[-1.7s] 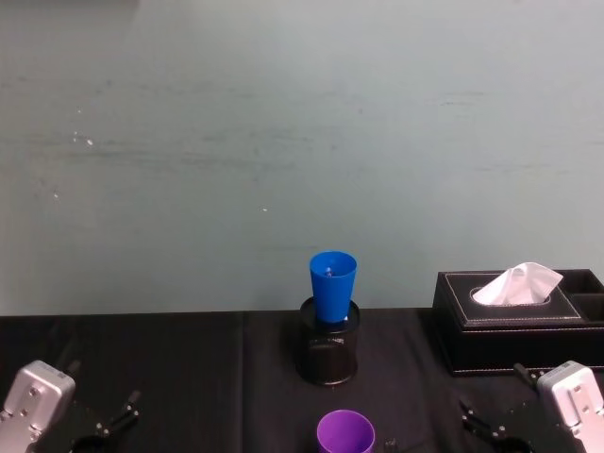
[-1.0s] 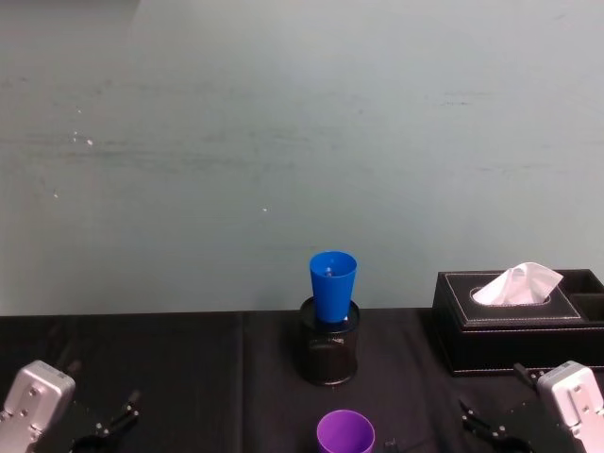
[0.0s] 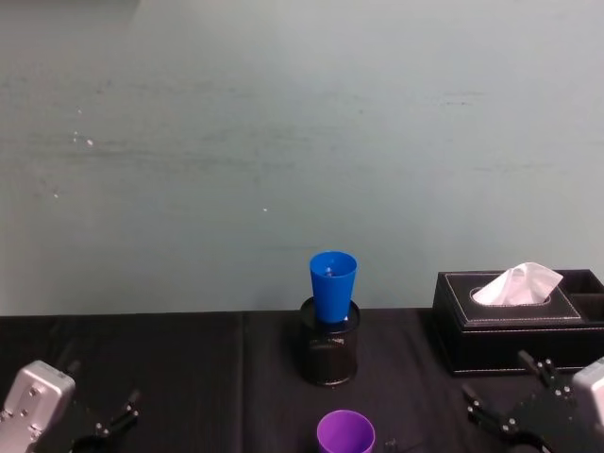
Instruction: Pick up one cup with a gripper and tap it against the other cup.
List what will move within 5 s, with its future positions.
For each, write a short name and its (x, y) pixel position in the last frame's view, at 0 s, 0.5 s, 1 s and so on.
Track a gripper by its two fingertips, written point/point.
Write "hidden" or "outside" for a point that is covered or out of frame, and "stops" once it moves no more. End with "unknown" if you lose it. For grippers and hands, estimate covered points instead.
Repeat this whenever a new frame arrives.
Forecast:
purple plastic cup: (344, 447) (344, 447) (344, 447) (344, 447) (341, 447) (339, 445) (341, 444) (341, 441) (339, 436) (337, 430) (336, 417)
robot's right gripper: (466, 387)/(519, 354) outside/(460, 423) outside/(413, 451) outside/(382, 439) outside/(360, 423) outside/(344, 413) (317, 451)/(344, 404) (319, 449)/(342, 408) (320, 447)/(340, 410) (319, 446)/(339, 409) (314, 418)/(333, 379)

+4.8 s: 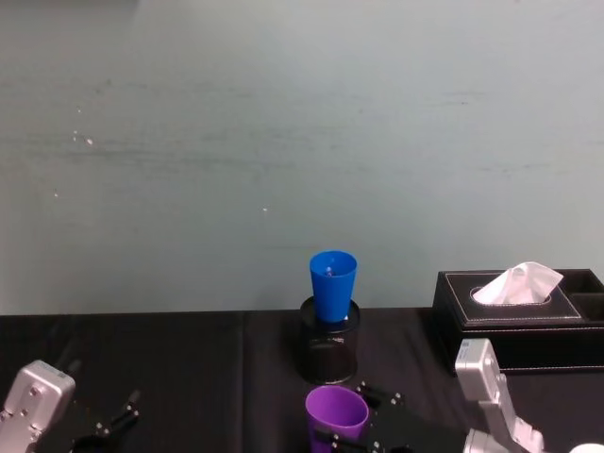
purple plastic cup: (336, 427) (336, 402) (337, 377) (337, 366) stops
robot's right gripper: (314, 428)/(333, 391) (315, 399)/(334, 360) (315, 380)/(332, 341) (314, 368)/(332, 330) stops

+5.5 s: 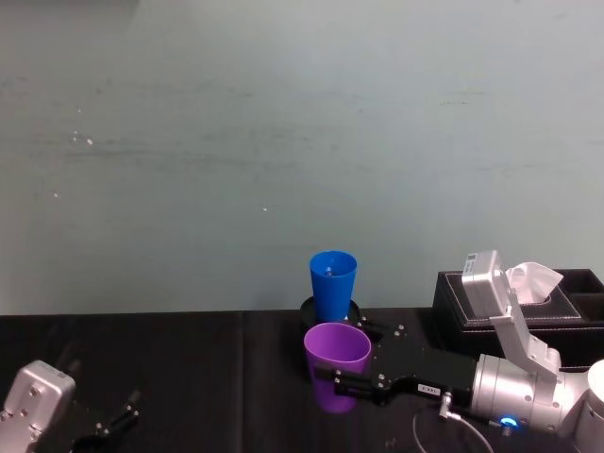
purple plastic cup: (337, 365) (337, 365) (336, 367) (336, 346) (333, 319) (330, 312) (333, 297) (333, 287) stops
robot's right gripper: (314, 368)/(333, 329) (314, 368)/(333, 329) (313, 370)/(332, 331) (313, 349)/(333, 313) (311, 317)/(333, 288) (309, 310)/(330, 282) (312, 290)/(334, 265) (311, 282)/(333, 257) stops

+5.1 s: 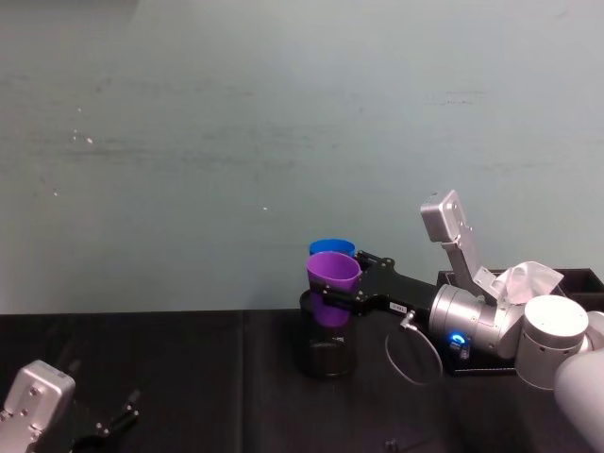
purple plastic cup: (332, 287) (332, 287) (332, 287) (331, 292) (330, 315) (340, 351) (343, 391) (338, 418) (334, 435) stops
robot's right gripper: (311, 283)/(333, 258) (311, 282)/(334, 258) (311, 282)/(334, 258) (309, 286)/(332, 260) (307, 313)/(329, 284) (318, 353)/(339, 318) (324, 399)/(342, 359) (314, 429)/(332, 389) (311, 444)/(328, 403) (313, 446)/(330, 406) (312, 451)/(333, 401)

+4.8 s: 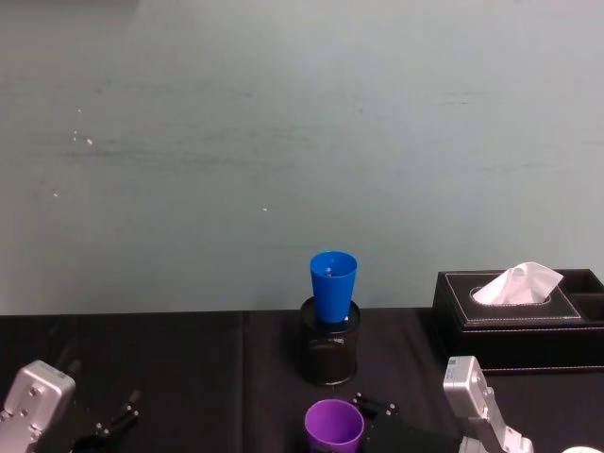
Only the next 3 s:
robot's right gripper: (313, 447)/(331, 404) outside/(334, 400) (316, 404)/(344, 353) (363, 347)/(408, 319) (390, 345)/(439, 330) stops

